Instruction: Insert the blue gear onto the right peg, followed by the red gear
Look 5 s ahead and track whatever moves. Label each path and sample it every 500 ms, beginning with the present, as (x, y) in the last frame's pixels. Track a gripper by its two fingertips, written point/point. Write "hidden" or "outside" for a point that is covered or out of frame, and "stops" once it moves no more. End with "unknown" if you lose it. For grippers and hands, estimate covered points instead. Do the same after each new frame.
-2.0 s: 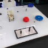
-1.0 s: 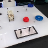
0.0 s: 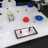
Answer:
blue gear: (39, 18) (39, 18) (39, 18) (39, 18) (39, 18) (40, 18) (41, 17) (42, 15) (39, 15) (34, 19) (32, 23)
gripper: (40, 12)/outside (38, 18)/outside (36, 22)/(46, 21) (35, 22)/(45, 21) (34, 22)/(44, 21) (34, 22)/(43, 21) (37, 20)/(44, 20) (37, 17)/(45, 17) (33, 17)/(42, 16) (27, 20)/(37, 19) (22, 27)/(34, 26)

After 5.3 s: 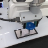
blue gear: (30, 26) (30, 27) (30, 26) (30, 27) (30, 27) (30, 27) (30, 27) (30, 27) (31, 27) (30, 27) (29, 26)
gripper: (21, 29)/(32, 28) (20, 31)/(31, 30) (20, 30)/(31, 28) (21, 31)/(32, 30) (21, 31)/(32, 30) (21, 31)/(31, 29) (21, 31)/(31, 29) (21, 29)/(32, 28) (21, 31)/(32, 30) (21, 28)/(32, 27) (20, 29)/(31, 28)

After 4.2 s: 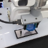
blue gear: (31, 27) (30, 27) (29, 26) (30, 26) (30, 27) (30, 27) (31, 27) (31, 27) (31, 28) (30, 27) (31, 28)
gripper: (22, 30)/(32, 29) (21, 28)/(31, 27) (20, 30)/(31, 29) (20, 29)/(31, 28) (20, 30)/(31, 29) (21, 30)/(31, 29) (21, 30)/(32, 29) (21, 31)/(32, 30) (21, 31)/(32, 30) (21, 30)/(32, 29) (21, 31)/(32, 30)

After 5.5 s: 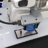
blue gear: (31, 28) (30, 27) (30, 30) (29, 31) stops
gripper: (21, 31)/(32, 30) (21, 31)/(32, 30) (21, 35)/(31, 33) (21, 36)/(31, 34) (20, 31)/(35, 29) (20, 23)/(35, 22) (19, 20)/(32, 19) (17, 21)/(29, 20) (16, 22)/(28, 21) (16, 22)/(28, 21) (17, 22)/(26, 22)

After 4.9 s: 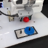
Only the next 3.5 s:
red gear: (26, 19) (26, 19) (27, 18) (28, 18) (29, 19) (31, 23) (31, 27) (30, 29)
gripper: (16, 23)/(28, 21) (20, 22)/(25, 21) (20, 20)/(26, 19) (20, 19)/(27, 19) (22, 21)/(29, 20) (23, 25)/(30, 24) (23, 30)/(30, 29) (22, 33)/(29, 32)

